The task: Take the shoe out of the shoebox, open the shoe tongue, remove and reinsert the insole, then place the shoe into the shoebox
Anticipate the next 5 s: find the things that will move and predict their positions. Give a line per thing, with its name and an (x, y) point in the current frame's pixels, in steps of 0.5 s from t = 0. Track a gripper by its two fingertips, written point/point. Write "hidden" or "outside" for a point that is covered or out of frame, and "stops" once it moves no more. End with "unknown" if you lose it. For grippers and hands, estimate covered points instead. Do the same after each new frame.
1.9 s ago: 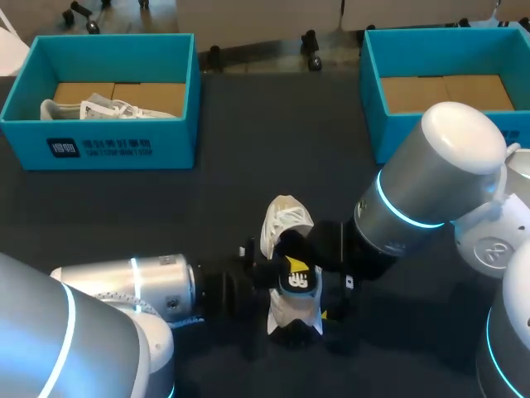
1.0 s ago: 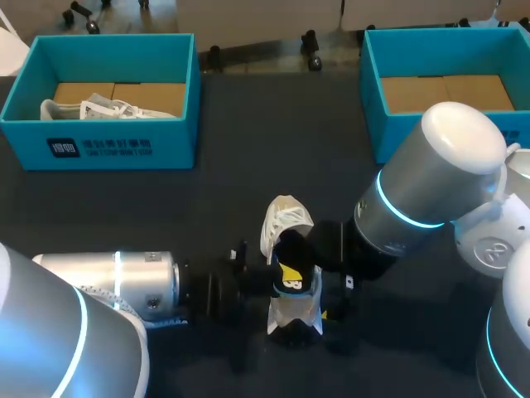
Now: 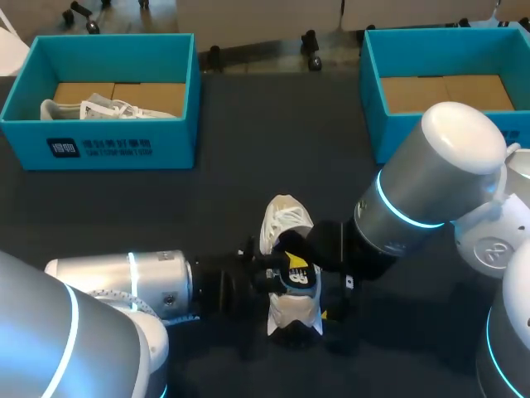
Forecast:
robot's left gripper: (305, 265)/(304, 276) (299, 274)/(297, 282) (298, 275)/(298, 278) (307, 271)/(305, 279) (300, 271)/(298, 284) (297, 278)/(297, 281) (302, 274)/(301, 277) (299, 269)/(295, 288) (288, 272)/(283, 289) (272, 269)/(265, 285) (254, 268)/(244, 281)
robot's right gripper: (326, 317)/(328, 274) (326, 317)/(328, 274) (326, 317)/(328, 274) (326, 317)/(328, 274) (326, 317)/(328, 274) (326, 317)/(328, 274) (326, 317)/(328, 274) (326, 317)/(328, 274) (326, 317)/(328, 274) (326, 317)/(328, 274) (353, 316)/(350, 273)

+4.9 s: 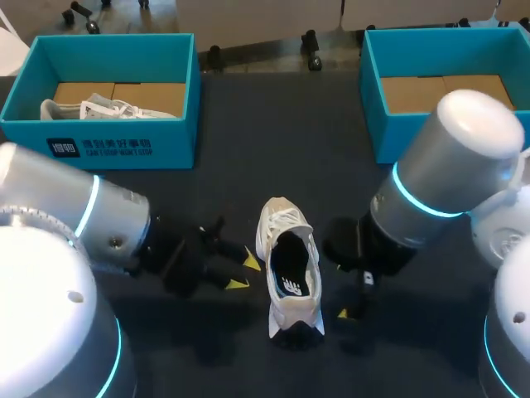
robot's left gripper: (257, 268)/(248, 281) (252, 263)/(239, 274) (242, 258)/(242, 258) (244, 259)/(243, 260) (265, 268)/(264, 268) (275, 275)/(274, 274) (275, 285)/(274, 285) (280, 293)/(279, 292) (286, 303)/(285, 303) (295, 300)/(294, 300) (278, 300)/(277, 300)
robot's right gripper: (344, 316)/(343, 274) (389, 311)/(383, 267) (401, 308)/(394, 264) (403, 307)/(396, 263) (442, 306)/(431, 262) (448, 309)/(436, 264) stops

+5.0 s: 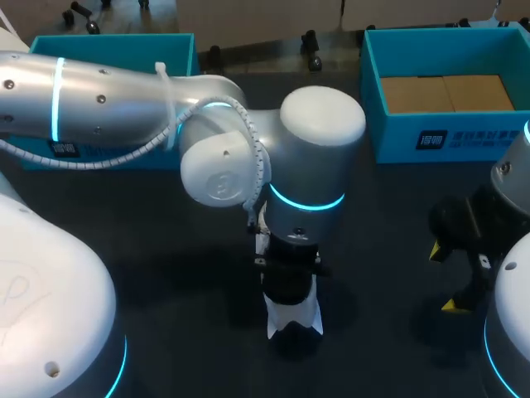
robot's left gripper: (278, 300)/(277, 300) (288, 305)/(288, 305) (293, 298)/(292, 297) (289, 309)/(288, 309) (299, 295)/(298, 295) (282, 293)/(281, 293) (291, 296)/(290, 296) (294, 302)/(293, 302) (297, 297)/(297, 297) (290, 280)/(289, 280) (295, 274)/(285, 275)

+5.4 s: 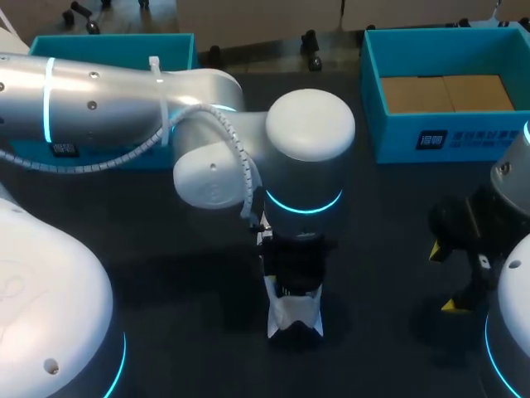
robot's left gripper: (305, 273)/(276, 276) (311, 267)/(265, 273) (313, 269)/(266, 272) (313, 263)/(267, 266) (315, 233)/(270, 240) (308, 213)/(268, 218) (290, 220)/(271, 223) (288, 249)/(272, 251) (298, 253)/(285, 254) (295, 270)/(283, 271) (290, 249)/(272, 252)

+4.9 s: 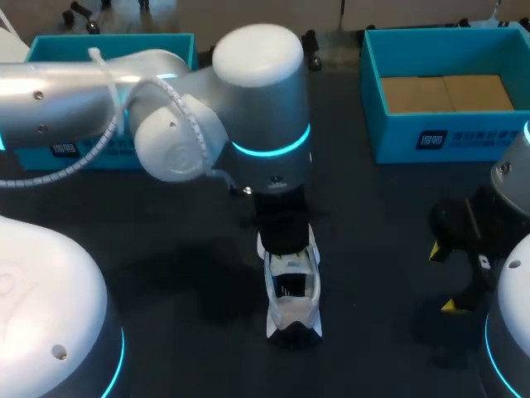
white sneaker: (290, 272) (290, 272) (290, 272) (290, 272) (290, 272) (290, 272) (290, 272) (290, 272) (289, 271) (287, 261) (283, 234)
robot's left gripper: (295, 252)/(279, 254) (299, 237)/(254, 252) (296, 241)/(254, 267) (283, 243)/(261, 280) (288, 273)/(290, 317) (285, 289)/(288, 336) (287, 294)/(292, 340) (296, 304)/(302, 349) (297, 313)/(303, 348) (295, 324)/(297, 333) (295, 308)/(296, 316)

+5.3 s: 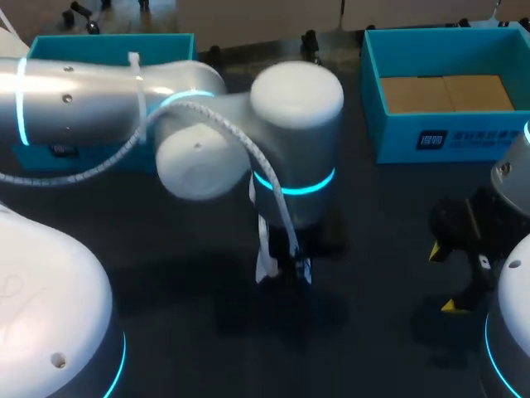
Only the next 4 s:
white sneaker: (281, 217) (248, 162) (227, 114) (205, 68) (200, 47) (186, 36) (158, 21) (131, 6) (97, 3)
robot's left gripper: (287, 279)/(288, 287) (258, 216)/(260, 223) (234, 162)/(236, 169) (213, 112)/(213, 118) (205, 89)/(205, 94) (199, 83)/(200, 88) (174, 26)/(175, 31) (133, 13)/(133, 17) (90, 14)/(89, 19)

